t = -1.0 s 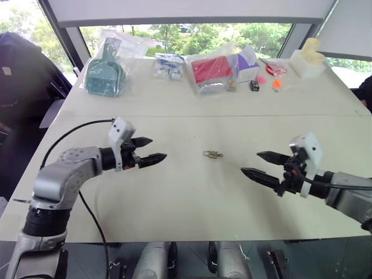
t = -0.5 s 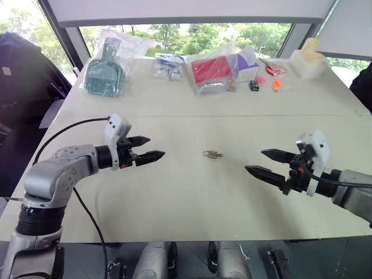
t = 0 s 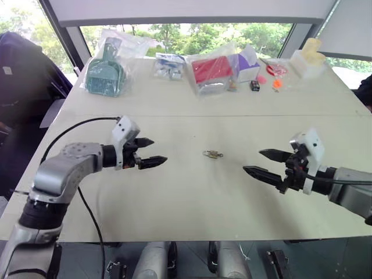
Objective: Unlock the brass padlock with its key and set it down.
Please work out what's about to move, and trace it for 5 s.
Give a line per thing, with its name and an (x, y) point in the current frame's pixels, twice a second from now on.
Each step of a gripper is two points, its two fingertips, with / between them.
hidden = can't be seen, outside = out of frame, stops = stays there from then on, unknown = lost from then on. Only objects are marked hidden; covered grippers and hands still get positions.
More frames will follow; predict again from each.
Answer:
brass padlock: (211, 154) (216, 155) (215, 155) (211, 146) (206, 134) (198, 117) (203, 116) (204, 114) (202, 108) (199, 103) (199, 103)
small metal key: (220, 155) (225, 156) (224, 156) (221, 147) (217, 136) (209, 116) (214, 115) (215, 113) (213, 107) (210, 103) (211, 103)
left gripper: (155, 142)/(168, 158) (204, 130)/(203, 152) (216, 145)/(214, 166) (214, 139)/(214, 155) (212, 131)/(211, 141) (205, 113)/(205, 123) (209, 110)/(210, 121) (211, 108)/(212, 119) (210, 102)/(210, 114) (208, 96)/(206, 109) (208, 97)/(206, 109)
right gripper: (259, 152)/(242, 167) (252, 164)/(234, 178) (259, 167)/(237, 176) (259, 160)/(237, 166) (259, 151)/(238, 155) (237, 120)/(220, 122) (225, 113)/(212, 114) (215, 110)/(212, 111) (213, 104)/(211, 106) (210, 100)/(208, 101) (216, 105)/(213, 106)

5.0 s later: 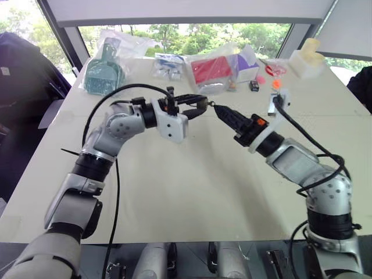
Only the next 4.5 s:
brass padlock: (199, 103) (201, 103) (203, 104) (202, 106) (205, 108) (209, 108) (208, 109) (207, 110) (214, 132) (214, 152)
small metal key: (211, 103) (213, 102) (214, 104) (214, 107) (217, 110) (221, 110) (220, 112) (219, 114) (225, 136) (224, 156)
left gripper: (208, 97)/(206, 109) (209, 95)/(208, 108) (212, 96)/(209, 110) (210, 95)/(207, 115) (203, 81)/(205, 113) (193, 72)/(202, 104) (192, 75)/(200, 106) (190, 79)/(198, 108) (182, 111)/(193, 135) (184, 144)/(194, 165)
right gripper: (216, 105)/(213, 106) (224, 105)/(209, 107) (215, 103)/(200, 105) (205, 103)/(200, 105) (206, 105)/(203, 107) (210, 105)/(207, 107) (208, 107)/(205, 109) (207, 110)/(204, 112) (215, 130)/(212, 132) (216, 150)/(213, 152)

